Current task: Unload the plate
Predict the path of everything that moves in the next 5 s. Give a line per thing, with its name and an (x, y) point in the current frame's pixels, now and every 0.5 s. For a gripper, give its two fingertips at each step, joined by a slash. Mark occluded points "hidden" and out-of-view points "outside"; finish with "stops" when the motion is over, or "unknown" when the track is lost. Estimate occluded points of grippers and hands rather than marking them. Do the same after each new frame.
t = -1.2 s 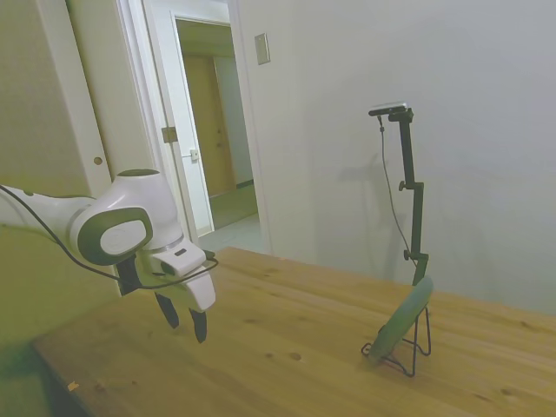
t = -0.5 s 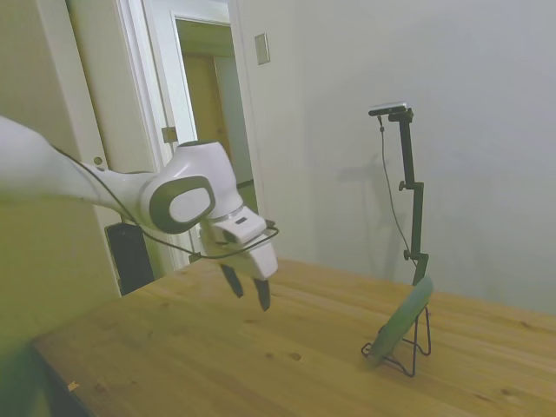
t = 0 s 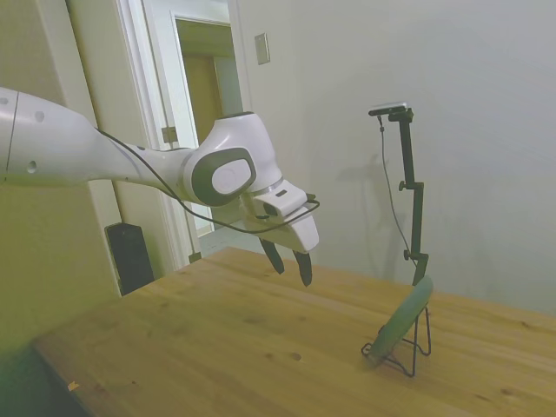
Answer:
green plate: (400, 322) (400, 322) (400, 322) (400, 322) (400, 322) (400, 322) (400, 322) (400, 322) (400, 322) (395, 322) (384, 302)
black wire plate stand: (400, 342) (400, 342) (400, 342) (400, 342) (400, 342) (400, 342) (400, 342) (400, 342) (400, 342) (396, 340) (391, 335)
robot gripper: (281, 273)/(307, 286) (308, 256)/(334, 267) (341, 250)/(368, 258) (357, 253)/(387, 261) (379, 263)/(411, 269) (389, 272)/(425, 277) (394, 283)/(433, 288) (400, 288)/(440, 292) (403, 289)/(432, 291) (409, 285)/(422, 287) (402, 272)/(410, 275)

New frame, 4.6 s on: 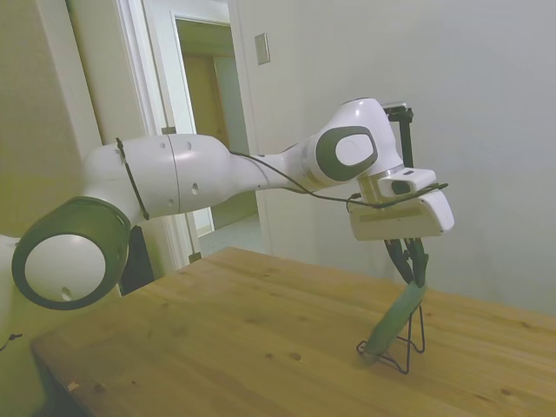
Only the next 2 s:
green plate: (394, 321) (382, 297) (341, 273) (275, 279) (251, 310)
black wire plate stand: (395, 340) (390, 334) (387, 330) stops
robot gripper: (410, 284)/(420, 287) (400, 269)/(408, 272) (361, 252)/(367, 255) (298, 265)/(302, 268) (277, 302)/(281, 305)

